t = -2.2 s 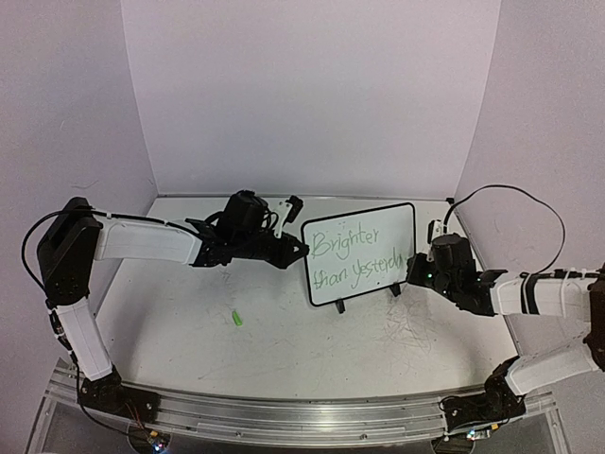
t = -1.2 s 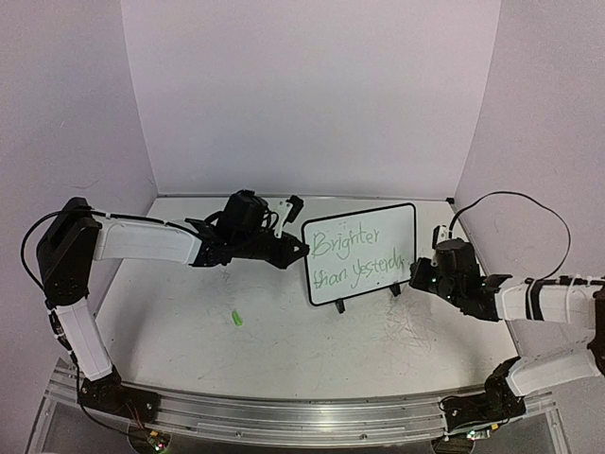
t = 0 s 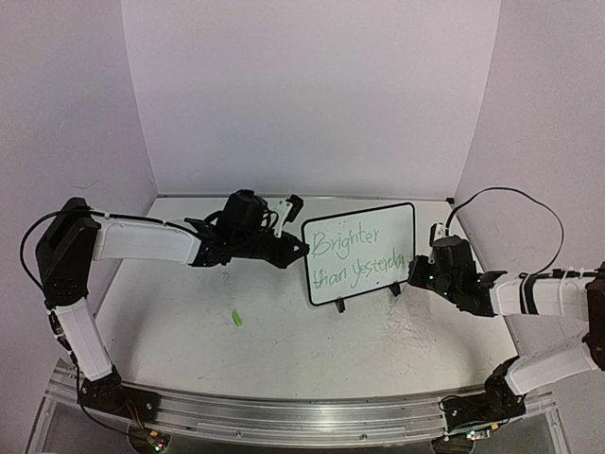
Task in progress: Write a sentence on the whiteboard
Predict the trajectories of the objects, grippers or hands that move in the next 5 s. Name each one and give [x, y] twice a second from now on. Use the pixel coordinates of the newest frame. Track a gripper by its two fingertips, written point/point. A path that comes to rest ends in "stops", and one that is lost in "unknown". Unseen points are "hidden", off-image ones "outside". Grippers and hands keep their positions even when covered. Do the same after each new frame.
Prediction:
white marker: [421, 268] [420, 272] [421, 270] [420, 273] [419, 275] [418, 277] [419, 275] [422, 277] [425, 274] [430, 266] [441, 251]
robot's right gripper: [412, 264]/[414, 265] [413, 269]/[414, 270] [414, 262]/[415, 262] [414, 259]/[415, 259] [413, 269]/[414, 270] [410, 276]/[412, 277] [412, 271]/[413, 271] [416, 274]/[417, 275] [412, 272]/[414, 273] [429, 258]/[430, 259] [450, 223]/[451, 224]

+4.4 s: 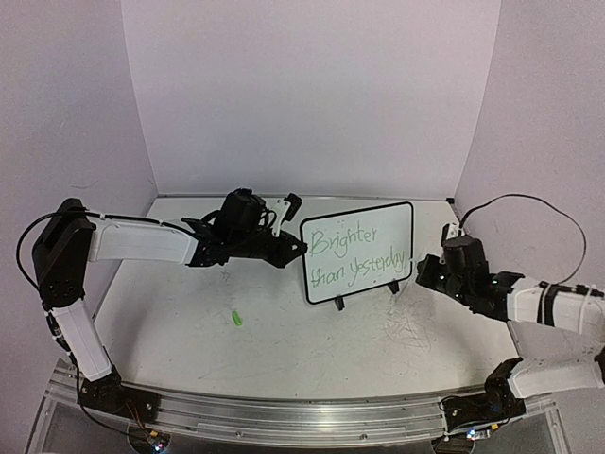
white marker: [428, 270] [439, 254] [450, 238] [452, 229] [425, 240] [421, 241] [420, 241] [418, 243] stops
robot's left gripper: [303, 248]/[304, 249] [302, 250]/[304, 250] [289, 250]/[299, 254] [231, 242]/[250, 240] [216, 300]/[235, 291] [226, 329]/[247, 324] [227, 328]/[243, 325] [228, 323]/[239, 321] stops
robot's right gripper: [421, 265]/[422, 266] [444, 234]/[446, 235] [455, 218]/[456, 218] [445, 228]/[446, 228] [418, 241]/[419, 241] [416, 241]/[417, 241] [415, 242]/[416, 242] [412, 243]/[414, 243] stops

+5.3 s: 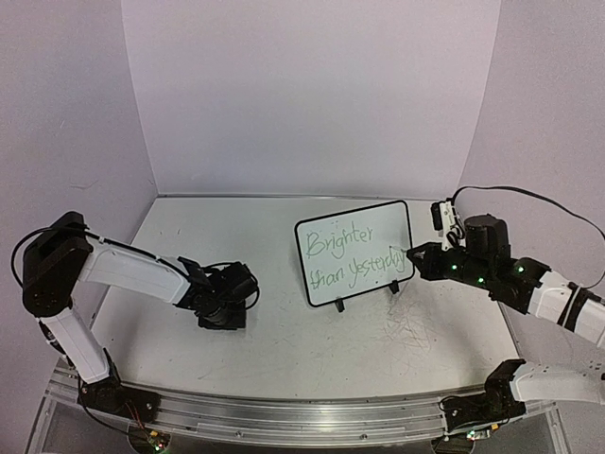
white marker: [416, 254] [408, 255] [400, 256] [370, 265] [329, 279] [314, 288] [310, 289] [306, 292] [301, 301] [299, 308] [299, 313]
green marker cap: hidden hidden [265, 265] [269, 277] [275, 296] [277, 300] [277, 301] [278, 302] [275, 310] [275, 315] [277, 317]
robot's left gripper: [229, 320]/[233, 320] [226, 300]/[229, 300] [248, 270]/[250, 272] [270, 287]/[271, 290] [272, 299]/[272, 302] [271, 301]/[272, 304] [272, 301]/[272, 305] [273, 302]/[274, 306] [274, 309]/[274, 312] [263, 311]/[264, 314] [258, 281]/[270, 309]
robot's right gripper: [410, 253]/[411, 253] [406, 253]/[407, 254] [399, 254]/[400, 254] [372, 269]/[372, 269] [326, 283]/[327, 282] [313, 291]/[314, 290] [312, 290]/[312, 289] [307, 293]/[308, 292] [296, 304]/[297, 303] [283, 309]/[284, 309] [287, 327]/[288, 327]

